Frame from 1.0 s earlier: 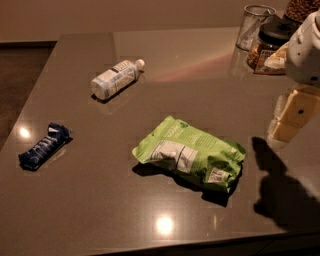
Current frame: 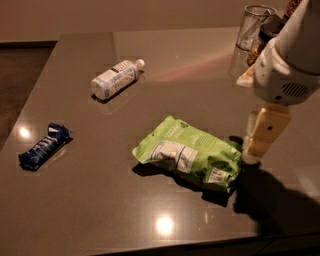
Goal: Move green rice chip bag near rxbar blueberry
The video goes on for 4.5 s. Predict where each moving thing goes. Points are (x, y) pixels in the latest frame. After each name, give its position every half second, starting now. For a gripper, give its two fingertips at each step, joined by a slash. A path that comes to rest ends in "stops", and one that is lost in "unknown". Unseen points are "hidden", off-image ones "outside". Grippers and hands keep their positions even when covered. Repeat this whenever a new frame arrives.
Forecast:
green rice chip bag: (190, 154) (190, 154) (190, 154) (189, 154) (186, 155) (160, 147) (135, 138) (110, 130) (94, 122) (99, 132)
robot gripper: (250, 162)/(238, 83) (236, 174)/(220, 96) (218, 183)/(203, 112) (202, 183)/(190, 129) (190, 168)/(185, 142) (164, 150)/(160, 134) (139, 138)/(136, 125) (115, 127)/(112, 115) (98, 119)/(97, 107) (100, 129)/(94, 92)

